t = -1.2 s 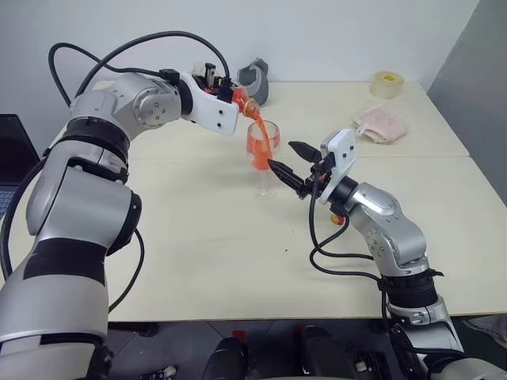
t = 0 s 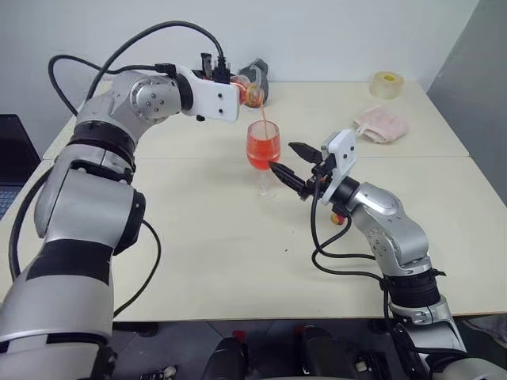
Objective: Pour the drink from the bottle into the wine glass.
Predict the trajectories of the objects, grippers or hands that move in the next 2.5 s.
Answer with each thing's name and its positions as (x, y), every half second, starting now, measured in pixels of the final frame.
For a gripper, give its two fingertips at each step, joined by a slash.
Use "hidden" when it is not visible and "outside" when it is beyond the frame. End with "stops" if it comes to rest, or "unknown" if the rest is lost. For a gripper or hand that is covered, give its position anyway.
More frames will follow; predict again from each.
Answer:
clear plastic bottle of red drink: (227, 88) (205, 108) (175, 132) (162, 160) (163, 172) (163, 173)
left gripper: (229, 74)/(225, 101) (199, 96)/(208, 114) (163, 122)/(184, 128) (146, 154)/(172, 151) (145, 169)/(175, 168) (145, 175)/(180, 176)
right gripper: (269, 161)/(288, 144) (267, 178)/(286, 158) (265, 199)/(283, 175) (264, 207)/(280, 182) (265, 204)/(282, 180) (267, 203)/(284, 180)

